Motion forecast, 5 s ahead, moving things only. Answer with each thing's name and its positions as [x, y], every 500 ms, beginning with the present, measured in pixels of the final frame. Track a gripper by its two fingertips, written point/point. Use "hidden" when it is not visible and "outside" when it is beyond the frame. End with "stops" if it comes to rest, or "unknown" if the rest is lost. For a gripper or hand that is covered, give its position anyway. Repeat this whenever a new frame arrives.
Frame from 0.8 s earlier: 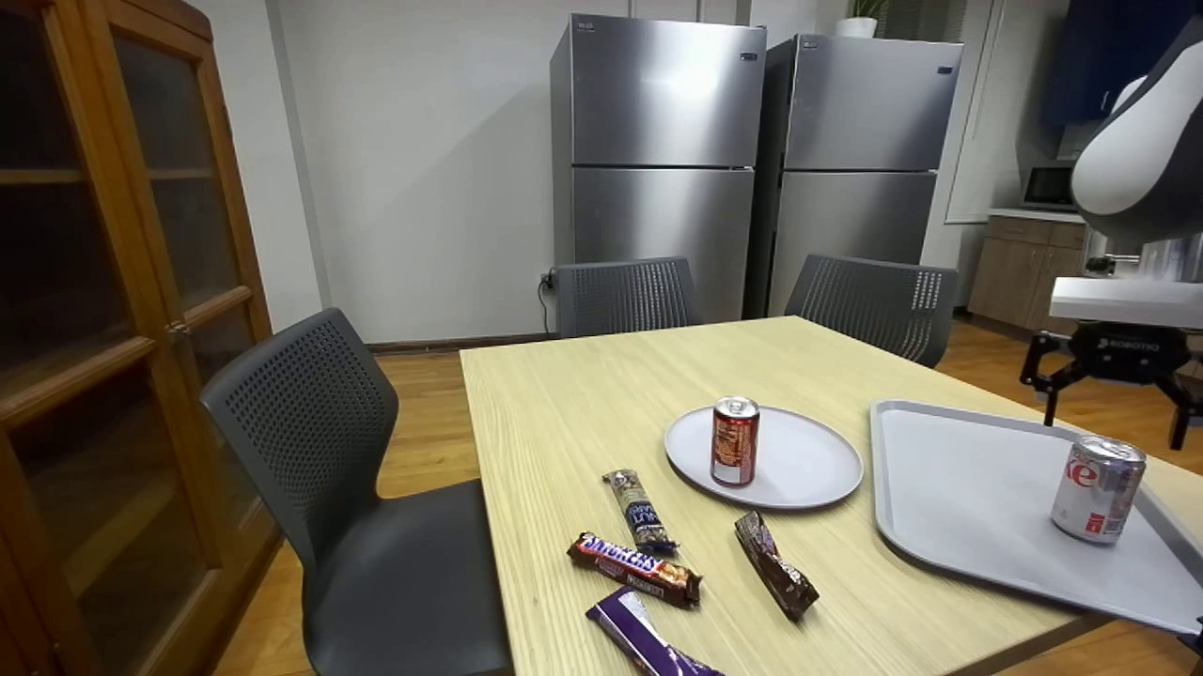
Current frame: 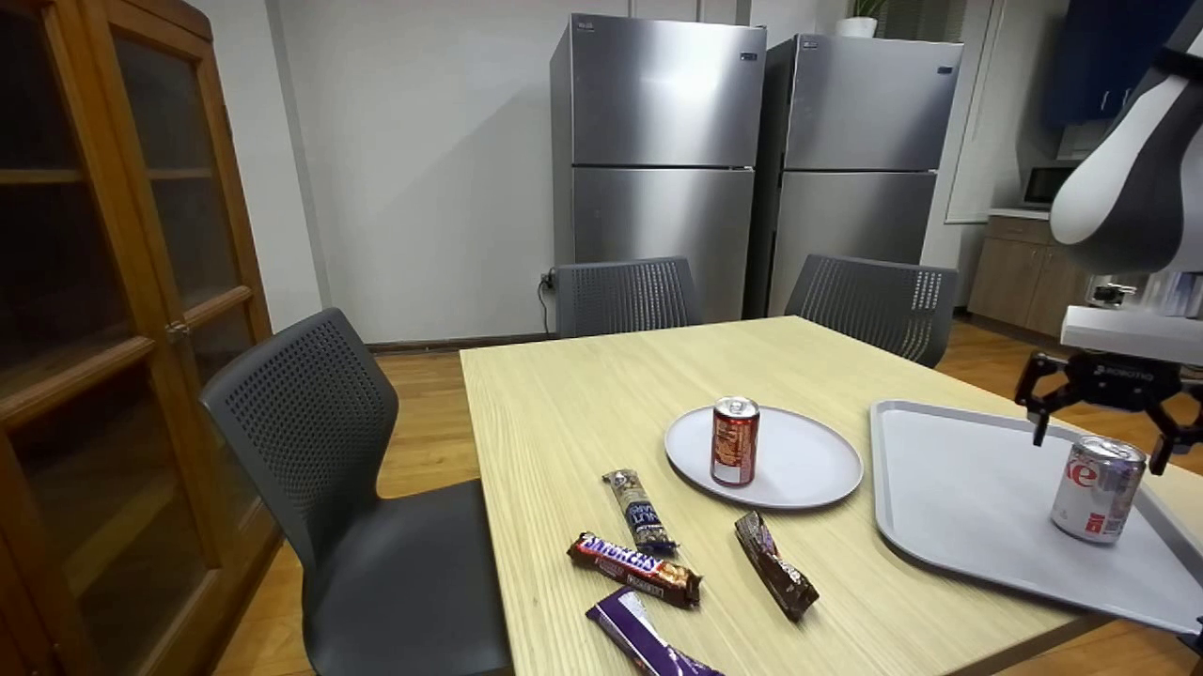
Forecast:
silver Diet Coke can: [1096, 490] [1096, 490] [1094, 490] [1083, 486] [1062, 475] [1041, 465] [985, 454] [948, 426] [910, 419] [870, 416] [838, 416]
gripper: [1150, 467]/[1042, 444] [1150, 471]/[1043, 448] [1140, 472]/[1049, 453] [1129, 473]/[1059, 458] [1132, 467]/[1062, 455] [1085, 450]/[1021, 441] [1024, 439]/[965, 430] [984, 411]/[929, 404] [944, 402]/[895, 397] [902, 399]/[857, 396] [861, 399]/[819, 398]

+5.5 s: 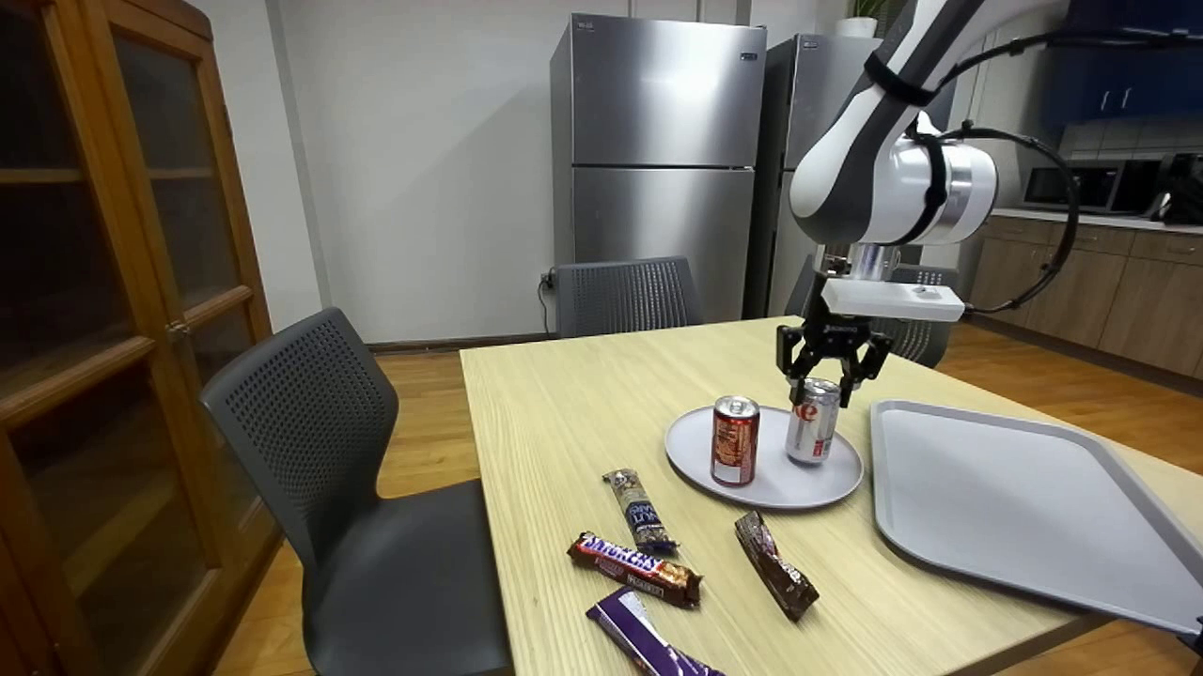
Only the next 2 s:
gripper: [838, 404]/[798, 403] [844, 403]/[795, 404] [858, 379]/[798, 381] [879, 350]/[818, 353] [908, 345]/[845, 349]

